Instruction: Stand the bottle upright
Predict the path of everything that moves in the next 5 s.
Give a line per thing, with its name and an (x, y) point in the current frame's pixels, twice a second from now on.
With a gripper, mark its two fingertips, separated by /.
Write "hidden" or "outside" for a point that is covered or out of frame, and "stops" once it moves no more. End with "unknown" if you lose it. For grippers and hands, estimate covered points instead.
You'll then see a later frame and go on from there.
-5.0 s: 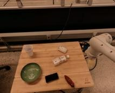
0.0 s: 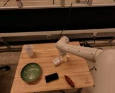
white plastic bottle: (60, 60) (60, 60) (59, 60) (59, 59) (58, 59) (58, 59) (58, 59) (57, 59) (57, 59) (60, 61) (61, 62)
robot's right gripper: (65, 62)/(59, 53) (65, 61)/(59, 52) (65, 60)/(59, 52) (64, 60)/(58, 52) (64, 61)/(57, 53) (63, 60)/(57, 52) (62, 60)/(55, 53) (60, 58)/(57, 54) (58, 56)/(58, 55) (61, 58)/(57, 53) (65, 61)/(57, 54)

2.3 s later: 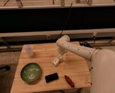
white plastic bottle: (58, 59) (58, 59) (58, 59) (57, 58) (59, 60) (61, 62) (61, 62) (61, 62) (60, 62) (60, 62) (59, 61)
robot's right gripper: (63, 61)/(57, 53) (62, 60)/(55, 53) (61, 60)/(55, 54) (59, 57)/(57, 56) (60, 57)/(58, 54) (64, 60)/(57, 53) (67, 62)/(59, 54) (68, 64)/(60, 56) (67, 63)/(59, 56) (66, 62)/(58, 55) (66, 62)/(58, 55)

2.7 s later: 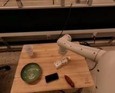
white plastic bottle: (61, 62) (61, 62) (60, 62) (60, 62) (59, 62) (59, 61) (58, 61) (58, 61) (57, 61) (57, 60) (56, 60)
robot's right gripper: (65, 61)/(57, 54) (68, 62)/(60, 55) (68, 64)/(60, 57) (66, 63)/(58, 56) (66, 62)/(58, 55) (66, 62)/(58, 55) (65, 61)/(57, 54) (64, 61)/(56, 54) (63, 60)/(55, 54) (61, 60)/(54, 53) (61, 60)/(53, 53)

